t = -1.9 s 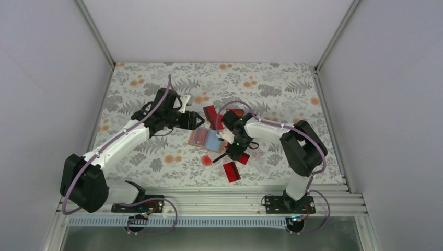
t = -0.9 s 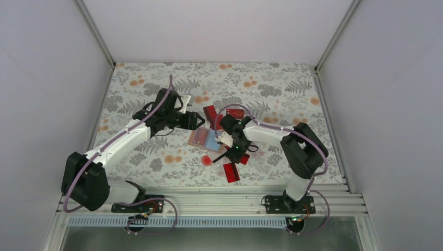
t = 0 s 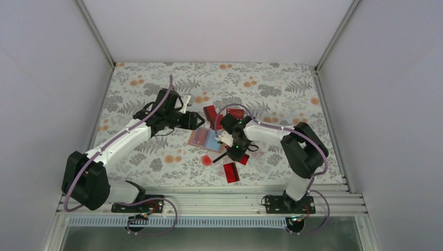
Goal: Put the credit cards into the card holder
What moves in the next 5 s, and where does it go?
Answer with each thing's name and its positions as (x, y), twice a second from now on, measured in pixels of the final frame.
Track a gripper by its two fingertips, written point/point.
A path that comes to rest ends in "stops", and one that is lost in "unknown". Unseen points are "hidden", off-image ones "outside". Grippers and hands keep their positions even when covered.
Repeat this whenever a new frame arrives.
robot's left gripper: (194, 120)/(204, 121) (195, 121)/(205, 122) (197, 121)/(206, 122) (196, 119)/(206, 121) (195, 121)/(205, 123) (195, 121)/(205, 123) (195, 122)/(204, 124) (195, 122)/(204, 124) (195, 122)/(205, 124) (195, 122)/(205, 124) (197, 111)/(206, 110)
robot's right gripper: (234, 159)/(240, 150) (239, 153)/(245, 144) (224, 135)/(237, 122) (224, 124)/(245, 120) (226, 173)/(246, 167) (226, 181)/(244, 175) (229, 180)/(243, 176) (230, 182)/(242, 178) (230, 181)/(241, 177) (231, 176)/(242, 173) (215, 154)/(227, 151)

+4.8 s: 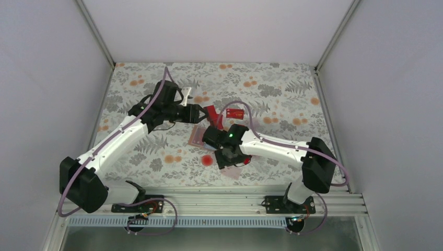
red card with black stripe: hidden hidden hidden (208, 105) (207, 103) (205, 101) (202, 110) (200, 125) (202, 131) (203, 133) (204, 135)
robot's left gripper: (198, 114)/(208, 114) (194, 104)/(203, 101) (196, 101)/(202, 98) (199, 102)/(203, 100) (203, 102)/(205, 101) (205, 101)/(205, 101) (199, 113)/(199, 113) (199, 126)/(199, 126) (201, 129)/(201, 129) (203, 130)/(203, 130) (204, 133)/(204, 133)
robot's right gripper: (222, 163)/(234, 160) (208, 139)/(221, 137) (205, 121)/(218, 120) (203, 117)/(216, 116) (201, 115)/(213, 115) (196, 114)/(220, 113) (217, 129)/(235, 129) (213, 132)/(224, 133) (216, 138)/(225, 139) (220, 143)/(227, 144) (220, 144)/(225, 144)

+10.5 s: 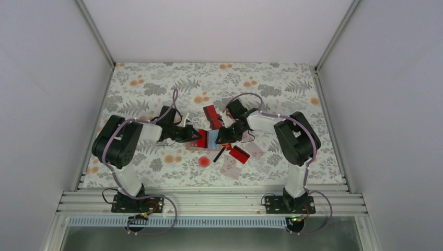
red card with black stripe: (202, 139) (202, 138) (202, 137) (205, 136) (204, 136) (208, 133) (212, 130) (215, 129) (216, 130) (217, 133) (217, 136)
tan card holder with blue sleeves: (206, 139) (206, 139) (206, 139) (207, 138) (206, 138) (211, 139) (217, 139) stops
red card with black stripe: (239, 155) (239, 155) (239, 155) (240, 155) (241, 155) (245, 159) (249, 163) stops
white card with black stripe: (221, 156) (221, 156) (221, 155) (221, 155) (223, 155) (227, 157) (232, 158) stops
red card with gold print: (226, 145) (226, 145) (225, 144) (226, 144) (228, 144) (234, 146) (240, 148) stops
robot's left gripper: (202, 137)/(202, 137) (201, 136)/(202, 136) (203, 136)/(203, 136) (207, 134)/(207, 134) (204, 134)/(204, 134) (204, 134)/(204, 135) (212, 127)/(212, 127) (215, 127)/(215, 127) (216, 127)/(216, 127) (216, 131)/(216, 131) (217, 134)/(217, 134)
robot's right gripper: (218, 146)/(220, 145) (218, 146)/(220, 145) (216, 145)/(219, 145) (216, 145)/(219, 145) (216, 145)/(224, 143) (227, 145)/(234, 143) (226, 143)/(230, 143) stops

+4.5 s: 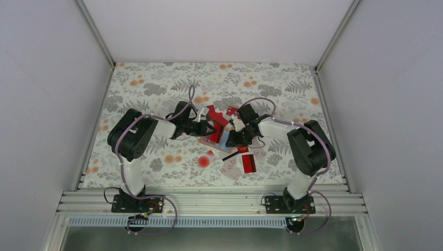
red card with black stripe: (217, 133) (217, 136) (216, 135) (216, 135) (216, 135) (217, 136) (217, 136) (218, 137) (221, 138) stops
robot's left gripper: (216, 131)/(216, 131) (217, 134)/(217, 134) (215, 133)/(216, 133) (215, 133)/(215, 133) (215, 134)/(216, 134) (217, 133)/(217, 133) (217, 134)/(217, 134) (219, 135)/(219, 135) (223, 137)/(223, 137) stops
robot's right gripper: (227, 146)/(230, 146) (226, 146)/(231, 146) (226, 147)/(231, 147) (226, 147)/(230, 147) (226, 147)/(230, 147) (226, 147)/(230, 147) (225, 147)/(229, 147) (225, 147)/(229, 147) (230, 145)/(238, 144) (238, 143)/(242, 143) (240, 145)/(241, 145)

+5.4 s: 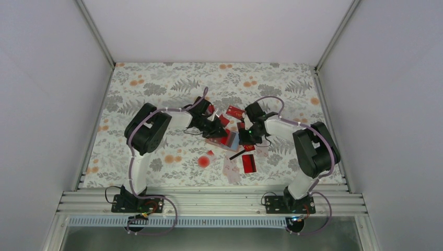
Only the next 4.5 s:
tan card holder with blue sleeves: (224, 139) (223, 139) (223, 138) (221, 138) (220, 138) (219, 137) (218, 137) (217, 135) (214, 133) (213, 132)
white card with black stripe: (239, 157) (237, 156) (237, 156) (236, 156) (235, 155) (234, 155) (234, 154) (231, 152) (227, 150) (223, 148)
red card with gold print: (246, 147) (245, 147) (245, 147) (244, 147) (243, 146) (243, 146) (242, 145) (238, 143) (233, 140) (228, 137)
robot's left gripper: (227, 136)/(227, 136) (226, 136)/(232, 135) (226, 136)/(237, 136) (223, 135)/(238, 136) (201, 112)/(216, 110) (200, 129)/(211, 127) (206, 128)/(214, 126) (206, 125)/(214, 123) (205, 134)/(213, 132) (208, 131)/(212, 130)
robot's right gripper: (240, 145)/(241, 145) (239, 145)/(240, 145) (238, 143)/(239, 143) (238, 142)/(238, 142) (238, 141)/(238, 141) (238, 141)/(239, 141) (237, 141)/(238, 141) (229, 137)/(230, 137) (220, 133)/(221, 133) (227, 129)/(231, 129)

